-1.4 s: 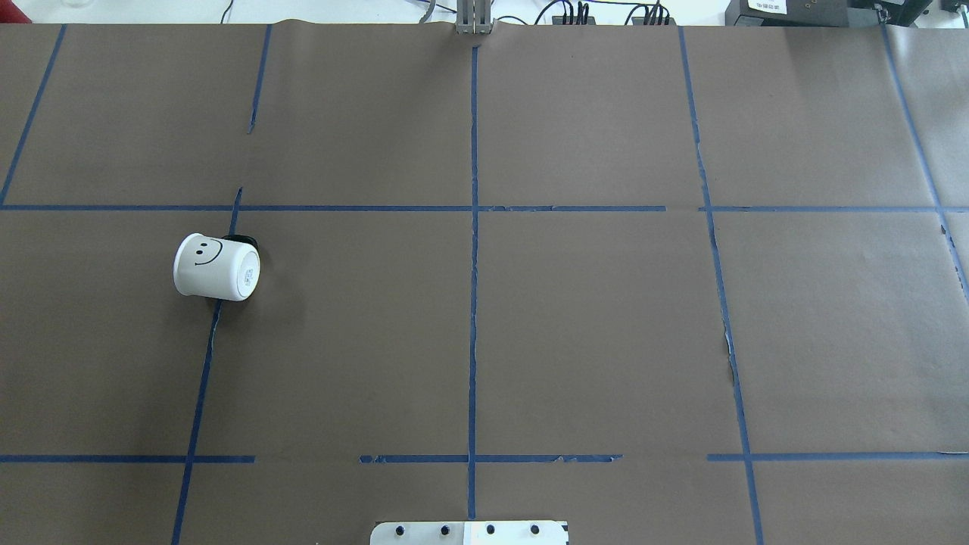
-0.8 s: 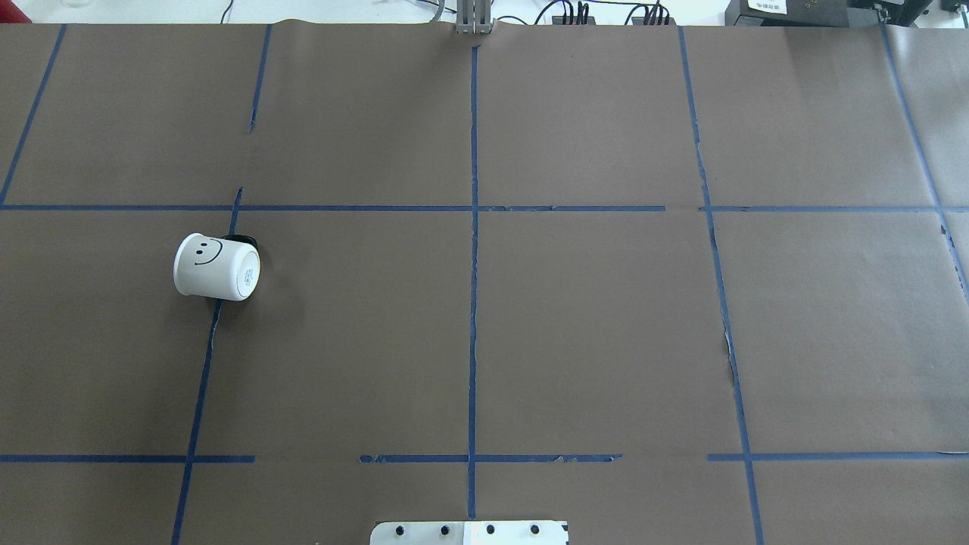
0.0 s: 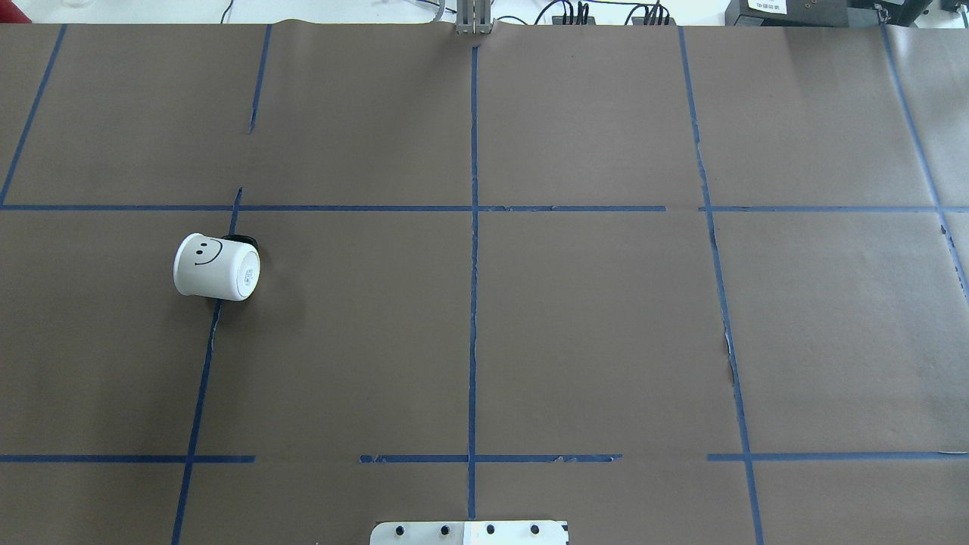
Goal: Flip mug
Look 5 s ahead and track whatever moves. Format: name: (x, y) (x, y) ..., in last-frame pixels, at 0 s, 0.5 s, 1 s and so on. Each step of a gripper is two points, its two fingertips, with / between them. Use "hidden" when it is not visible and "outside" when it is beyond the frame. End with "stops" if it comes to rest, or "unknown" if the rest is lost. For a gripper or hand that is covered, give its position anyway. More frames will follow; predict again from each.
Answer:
robot's left gripper: outside outside outside/(38, 219) (67, 244)/(99, 226) (113, 256)/(136, 244) (151, 255)/(170, 239) (176, 265)/(186, 244) (190, 262)/(196, 242) (205, 262)/(207, 247) (216, 258)/(217, 251) (217, 256)/(217, 255)

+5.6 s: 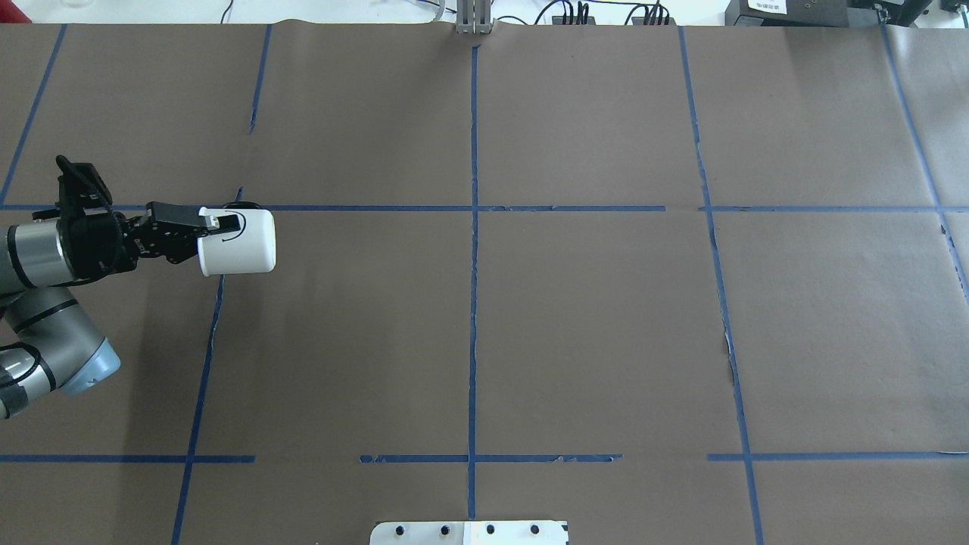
white smiley mug with black handle: (238, 241) (322, 214) (405, 217) (448, 252) (462, 256) (460, 259) (462, 262) (465, 265) stops
robot's left gripper: (241, 225)/(241, 223) (330, 188)/(331, 186) (430, 189)/(433, 187) (471, 238)/(474, 236) (483, 242)/(486, 241) (479, 247)/(481, 245) (479, 254)/(482, 253) (483, 255)/(486, 253) (482, 258)/(492, 253) (470, 254)/(513, 232) (442, 212)/(501, 188)

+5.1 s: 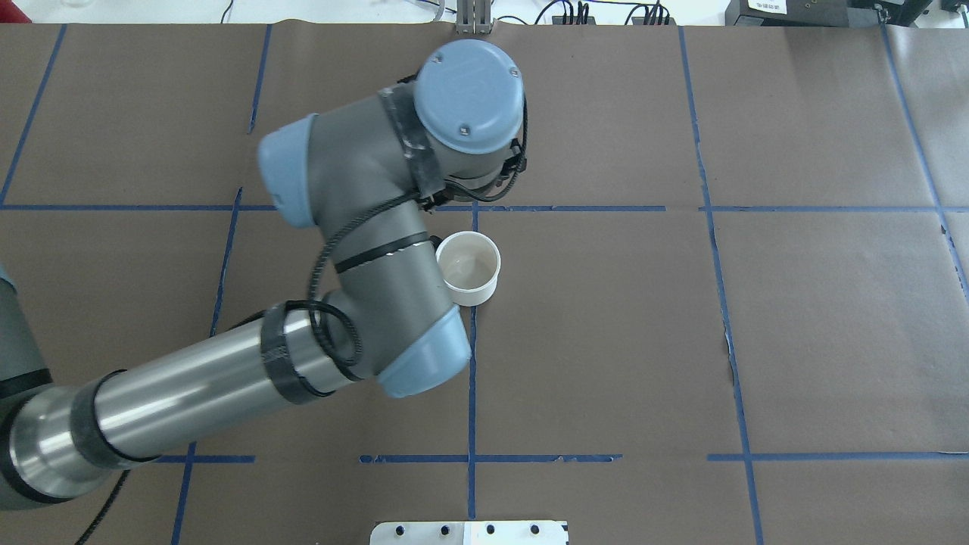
robot's left gripper: (431, 206)/(491, 182) (273, 112)/(346, 104) outside/(31, 24) outside outside outside outside outside outside outside outside

